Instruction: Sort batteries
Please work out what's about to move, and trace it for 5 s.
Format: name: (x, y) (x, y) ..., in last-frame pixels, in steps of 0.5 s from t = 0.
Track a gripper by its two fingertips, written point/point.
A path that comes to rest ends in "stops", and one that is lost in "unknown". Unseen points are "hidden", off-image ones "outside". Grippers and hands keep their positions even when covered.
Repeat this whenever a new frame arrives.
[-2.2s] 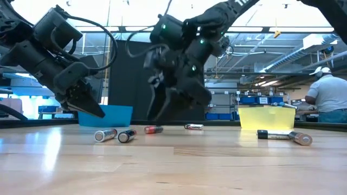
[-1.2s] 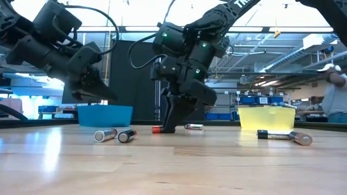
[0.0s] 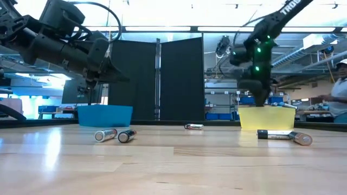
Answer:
red and black battery: (258, 106) (264, 119) (267, 123) (264, 125) (261, 126) (258, 126) (256, 126) (254, 126) stops
robot's right gripper: (258, 108)/(259, 108) (264, 121)/(266, 121) (265, 125)/(268, 125) (265, 118)/(270, 116) (254, 102)/(256, 101) (237, 86)/(237, 86) (227, 92)/(227, 92) (223, 89)/(223, 89) (219, 85)/(220, 85) (216, 82)/(217, 83) (235, 79)/(236, 81)

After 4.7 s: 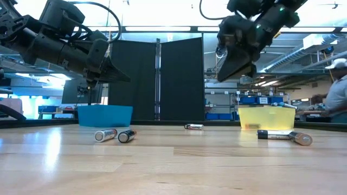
silver and black battery: (274, 135) (274, 135) (274, 135) (257, 129) (229, 120) (210, 93) (191, 66) (176, 45) (176, 44) (175, 38) (169, 16)
robot's left gripper: (130, 80)/(130, 80) (130, 80)/(130, 80) (130, 80)/(130, 80) (130, 80)/(130, 80) (129, 78)/(129, 78) (137, 42)/(137, 42) (154, 26)/(153, 21) (171, 40)/(170, 31) (179, 36)/(177, 29) (178, 34)/(178, 32) (171, 8)/(170, 5)
robot's right gripper: (218, 79)/(219, 80) (249, 78)/(250, 83) (268, 112)/(266, 116) (276, 137)/(273, 137) (230, 122)/(230, 121) (177, 57)/(177, 59) (174, 50)/(175, 52) (174, 45)/(174, 46) (174, 43)/(174, 45) (174, 41)/(174, 43) (173, 39)/(175, 48)

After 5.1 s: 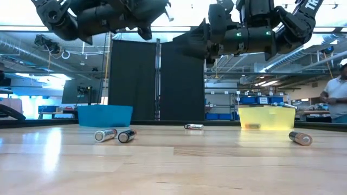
silver and black battery: (168, 11) (135, 11) (99, 10) (88, 9) (85, 8) (85, 8) (82, 5) (81, 5) (77, 2) stops
robot's left gripper: (169, 3)/(168, 0) (141, 12)/(139, 9) (103, 17)/(101, 14) (99, 2)/outside (95, 1)/outside (95, 0)/outside outside outside outside outside outside
robot's right gripper: (173, 41)/(175, 50) (175, 60)/(178, 66) stops

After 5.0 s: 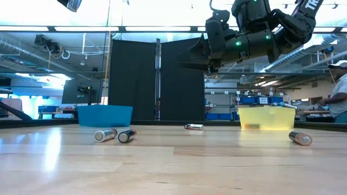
silver and black battery: (76, 1) (56, 14) (8, 48) hidden hidden hidden hidden hidden hidden hidden hidden
robot's left gripper: outside outside (27, 43)/(20, 39) outside outside outside outside (52, 43)/(52, 42) (108, 54)/(108, 53) (115, 59)/(114, 58) (119, 57)/(118, 56)
robot's right gripper: (175, 59)/(178, 65) (175, 59)/(178, 65) (175, 59)/(178, 64) (175, 59)/(178, 64) (175, 59)/(178, 64) (175, 59)/(178, 64) (174, 47)/(177, 55) (178, 63)/(178, 64) (204, 72)/(205, 72) (270, 63)/(266, 68) (323, 95)/(286, 97)

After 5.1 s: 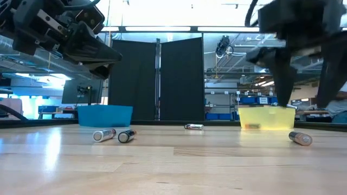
copper and black battery: (300, 138) (280, 130) (242, 110) (174, 55) (171, 31) (171, 27) (172, 26) (173, 26) (145, 37) (118, 49) hidden
robot's left gripper: (120, 57)/(119, 56) (121, 57)/(120, 56) (134, 48)/(133, 47) (139, 23)/(138, 22) (163, 22)/(162, 12) (166, 19)/(164, 5) (178, 23)/(176, 10) (178, 15)/(177, 11) outside (117, 59)/(117, 58) (106, 101)/(107, 101)
robot's right gripper: (322, 107)/(284, 106) (318, 145)/(287, 140) (251, 118)/(246, 117) (172, 56)/(172, 58) (169, 39)/(170, 41) (169, 35)/(170, 37) (169, 34)/(170, 36) (169, 33)/(170, 36) (168, 36)/(171, 43) (169, 53)/(173, 59) (170, 58)/(173, 63)

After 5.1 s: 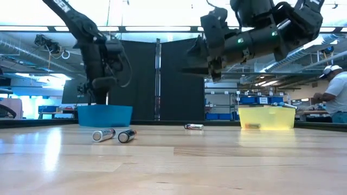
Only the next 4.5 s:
silver battery with red band: (195, 127) (195, 127) (195, 127) (195, 127) (195, 127) (184, 109) (170, 49) hidden hidden hidden
robot's left gripper: (104, 108)/(104, 109) (104, 112)/(106, 113) (118, 91)/(120, 91) (130, 47)/(130, 45) (129, 32)/(128, 29) (122, 13)/(120, 9) (110, 2)/outside outside outside outside
robot's right gripper: (171, 64)/(174, 70) (182, 95)/(186, 98) (194, 114)/(199, 116) (196, 117)/(203, 118) (194, 130)/(199, 130) (191, 122)/(193, 123) (166, 38)/(167, 41) (166, 5)/(166, 9) outside outside

